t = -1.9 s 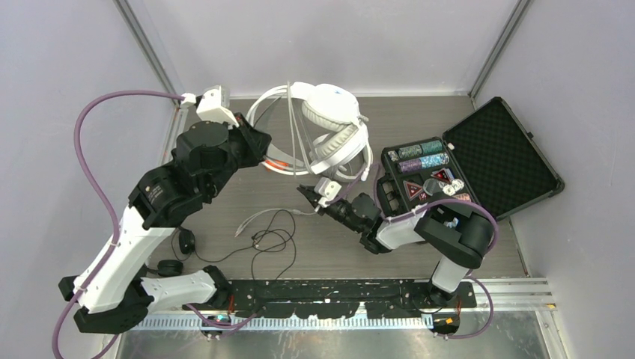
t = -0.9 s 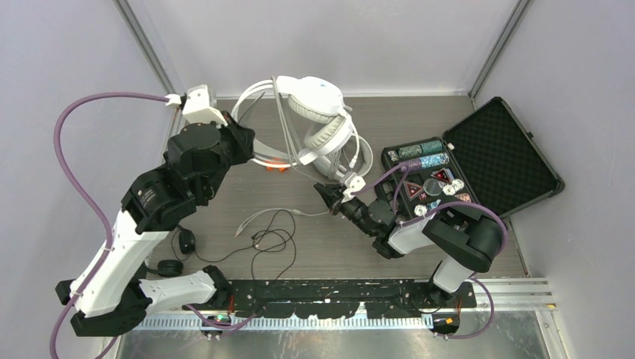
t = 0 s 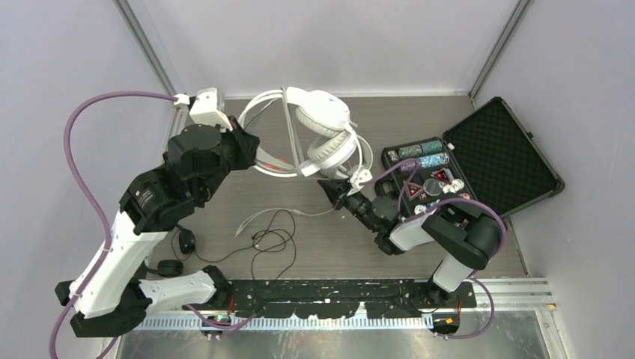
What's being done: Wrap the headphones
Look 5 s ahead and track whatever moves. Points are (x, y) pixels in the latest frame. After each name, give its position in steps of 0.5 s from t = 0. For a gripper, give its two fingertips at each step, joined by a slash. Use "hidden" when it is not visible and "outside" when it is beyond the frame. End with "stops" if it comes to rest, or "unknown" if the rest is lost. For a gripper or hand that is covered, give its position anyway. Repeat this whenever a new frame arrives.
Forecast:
white headset with boom microphone: (301, 133) (311, 148) (310, 222) (298, 229) (295, 227) (294, 222) (288, 218) (294, 209) (303, 192) (310, 172) (313, 148)
robot's left gripper: (254, 138)/(258, 137) (266, 147)/(269, 147) (286, 177)/(287, 180) (289, 183)/(290, 186) (291, 171)/(291, 174) (287, 166)/(287, 169) (272, 163)/(273, 166) (265, 165)/(267, 168) (270, 158)/(272, 160) (269, 146)/(272, 147) (269, 138)/(272, 138)
robot's right gripper: (321, 178)/(321, 178) (324, 173)/(324, 173) (325, 186)/(325, 186) (338, 212)/(338, 212) (335, 220)/(335, 219) (328, 217)/(328, 217) (317, 209)/(318, 209) (311, 202)/(311, 202) (305, 194)/(305, 194) (306, 187)/(306, 186) (307, 180)/(309, 178)

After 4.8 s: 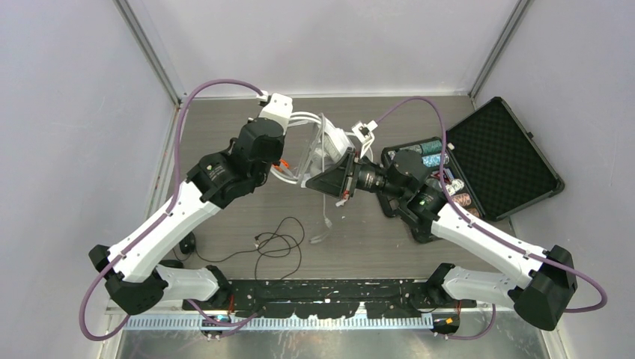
white headset with boom microphone: (313, 151) (313, 141) (313, 130) (311, 120) (309, 113) (308, 112) (303, 105) (304, 116) (313, 173) (313, 223) (314, 229)
robot's left gripper: (267, 137)/(270, 138) (268, 137)/(272, 137) (267, 132)/(270, 132) (263, 125)/(267, 125) (261, 119)/(265, 118) (262, 119)/(265, 118) (252, 106)/(255, 105) (258, 108)/(261, 107) (274, 158)/(277, 159) (287, 185)/(288, 188) (302, 181)/(302, 184)
robot's right gripper: (306, 183)/(307, 181) (309, 178)/(311, 176) (299, 188)/(302, 183) (299, 196)/(306, 185) (299, 199)/(307, 188) (297, 198)/(304, 187) (305, 196)/(305, 196) (312, 192)/(312, 192) (330, 179)/(330, 179) (336, 208)/(336, 208) (349, 229)/(349, 229)

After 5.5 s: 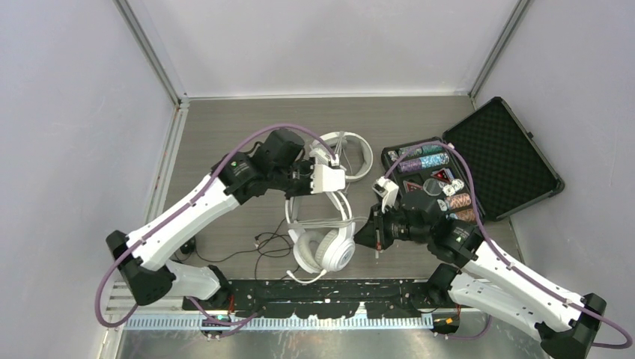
white headset with boom microphone: (320, 228) (333, 235) (339, 239) (344, 239) (345, 237) (345, 236) (344, 234) (344, 232) (345, 230) stops
robot's left gripper: (313, 184)/(313, 187) (332, 196)/(332, 199) (341, 202)/(341, 205) (332, 184)/(327, 213) (307, 180)/(327, 201) (306, 197)/(328, 205) (314, 210)/(328, 214) (322, 204)/(323, 205) (323, 203)/(324, 204) (330, 201)/(331, 202) (329, 196)/(335, 202)
robot's right gripper: (354, 238)/(354, 238) (362, 243)/(362, 243) (364, 251)/(364, 251) (368, 251)/(368, 251) (366, 251)/(366, 251) (367, 251)/(367, 251) (367, 251)/(368, 251) (369, 250)/(373, 251) (379, 244)/(381, 244) (387, 237)/(388, 238) (387, 233)/(393, 235)

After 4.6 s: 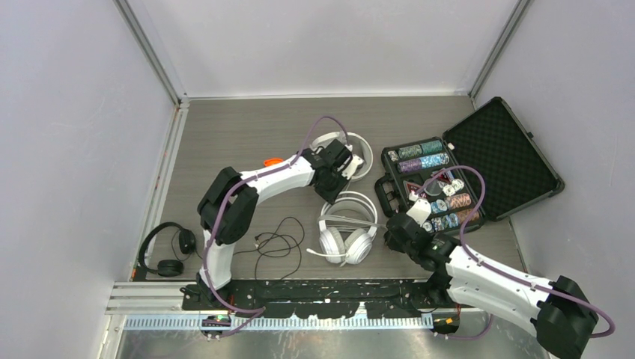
black wired headphones: (168, 250) (168, 250) (168, 250) (168, 250) (168, 250) (168, 250) (170, 249) (191, 242) (219, 223) (239, 205) (254, 197)
robot's left gripper: (331, 201)/(332, 202) (330, 194)/(338, 201) (319, 167)/(344, 183) (237, 173)/(270, 170) (166, 221)/(192, 198) (176, 242)/(194, 219) (183, 248)/(197, 227) (206, 230)/(210, 221) (235, 209)/(238, 201) (249, 199)/(252, 192) (262, 198)/(266, 194)
robot's right gripper: (388, 235)/(390, 236) (388, 230)/(395, 232) (388, 221)/(399, 226) (383, 217)/(400, 223) (375, 221)/(391, 226) (376, 221)/(392, 226) (374, 223)/(390, 227) (375, 221)/(391, 226) (368, 218)/(382, 223) (360, 218)/(375, 223) (328, 185)/(343, 185)

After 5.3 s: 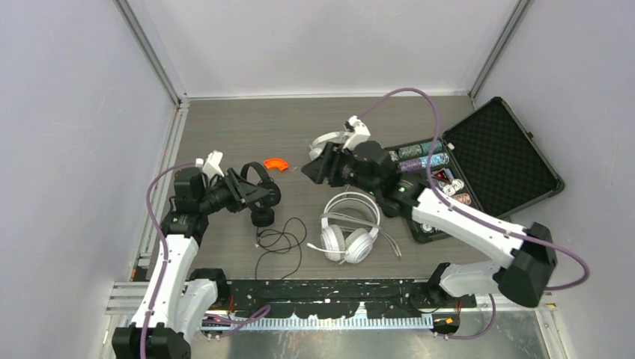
black wired headphones: (260, 194) (275, 192) (283, 195) (290, 189) (296, 186) (289, 205) (281, 205) (273, 198) (263, 189) (253, 180) (259, 187)
robot's left gripper: (264, 195)/(268, 192) (276, 197)/(279, 195) (282, 198)/(286, 196) (268, 190)/(282, 189) (231, 169)/(258, 178) (241, 161)/(262, 177) (255, 165)/(264, 175) (263, 170)/(266, 173) (249, 167)/(252, 169) (222, 163)/(225, 164) (237, 163)/(239, 164)
robot's right gripper: (304, 170)/(318, 170) (273, 166)/(290, 164) (278, 174)/(287, 173) (288, 171)/(295, 170) (299, 169)/(304, 166) (292, 183)/(296, 181) (287, 179)/(289, 178) (283, 176)/(286, 176) (285, 168)/(295, 165) (313, 173)/(325, 157) (305, 186)/(311, 166)

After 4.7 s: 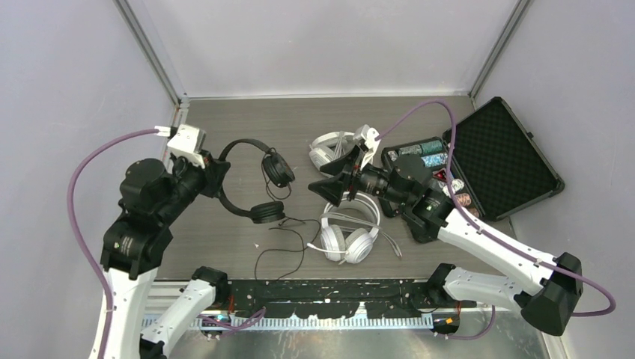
black wired headphones: (254, 181) (264, 193) (270, 201) (265, 207) (259, 211) (246, 199) (245, 197) (245, 197) (231, 184) (220, 171) (237, 176)
robot's left gripper: (228, 160)/(230, 161) (244, 165)/(246, 167) (255, 170)/(257, 171) (259, 183)/(261, 185) (239, 190)/(241, 191) (211, 186)/(214, 186) (206, 184)/(208, 184) (226, 195)/(229, 195) (180, 177)/(183, 176) (180, 162)/(184, 162) (206, 168)/(209, 168)
robot's right gripper: (309, 185)/(320, 168) (292, 201)/(294, 179) (269, 211)/(270, 189) (276, 169)/(276, 169) (307, 138)/(307, 138) (305, 143)/(305, 143) (311, 140)/(311, 140) (307, 127)/(307, 127) (298, 153)/(302, 150) (304, 184)/(312, 168) (293, 206)/(288, 185)

